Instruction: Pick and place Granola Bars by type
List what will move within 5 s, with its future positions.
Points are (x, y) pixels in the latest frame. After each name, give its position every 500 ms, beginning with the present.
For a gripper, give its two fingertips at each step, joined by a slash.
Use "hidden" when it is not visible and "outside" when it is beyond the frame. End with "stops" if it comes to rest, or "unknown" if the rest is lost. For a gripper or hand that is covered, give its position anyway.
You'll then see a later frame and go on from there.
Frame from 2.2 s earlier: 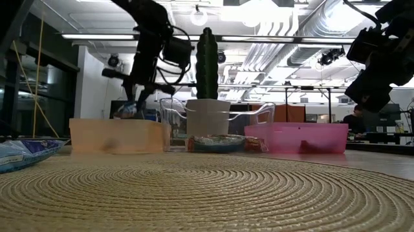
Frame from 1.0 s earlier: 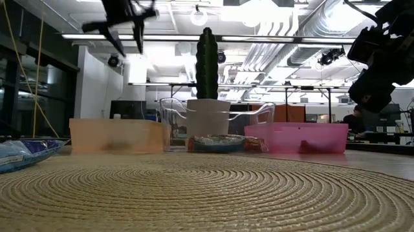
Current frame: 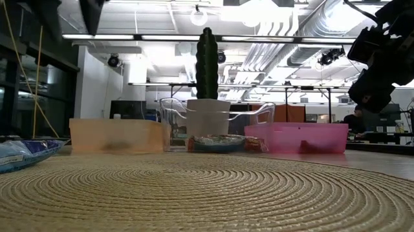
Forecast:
blue wrapped granola bar: (25, 154) (25, 154) (25, 154) (25, 154) (25, 154) (25, 154) (25, 154) (24, 156) (26, 147) (44, 98) (144, 13)
round woven placemat: (169, 172) (169, 172) (169, 172) (169, 172) (169, 172) (169, 172) (169, 172) (157, 172) (152, 171) stops
robot's left gripper: (61, 44)/(92, 37) (46, 75)/(82, 71) (43, 86)/(78, 84) (37, 89)/(72, 86) (22, 95)/(78, 95) outside/(66, 141) outside/(58, 170) outside/(43, 171) (11, 164)/(36, 165) (62, 120)/(74, 118) (147, 33)/(154, 27)

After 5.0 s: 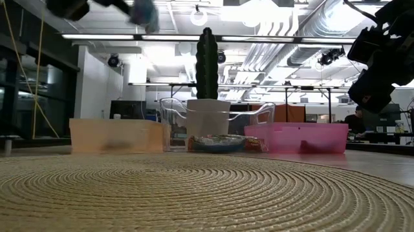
blue wrapped granola bar: (144, 13) (158, 1) (149, 19) (139, 51) (129, 84) (133, 110) (138, 133) (136, 144) stops
robot's left gripper: (147, 33)/(154, 27) outside (149, 20)/(152, 17) (144, 50)/(147, 48) (128, 94)/(133, 93) (136, 110)/(140, 110) (136, 111)/(150, 110) (150, 71)/(157, 69) (159, 21)/(159, 21) (127, 10)/(127, 10) (100, 10)/(100, 10)
robot's right gripper: (351, 93)/(351, 93) (351, 93)/(351, 93) (351, 93)/(351, 93) (351, 93)/(351, 93) (348, 94)/(348, 94) (344, 95)/(344, 95) (344, 95)/(344, 95) (346, 95)/(345, 95) (341, 96)/(341, 96) (340, 96)/(340, 96) (322, 56)/(322, 56)

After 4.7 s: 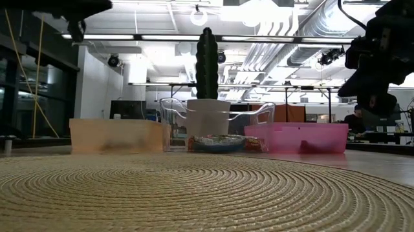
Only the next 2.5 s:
robot's left gripper: (113, 4)/(113, 4) (98, 11)/(98, 11) (98, 41)/(98, 41) (100, 56)/(100, 56) stops
robot's right gripper: (340, 95)/(340, 95) (314, 29)/(314, 29) (313, 38)/(313, 38) (317, 54)/(317, 54) (312, 37)/(312, 37) (312, 49)/(312, 49)

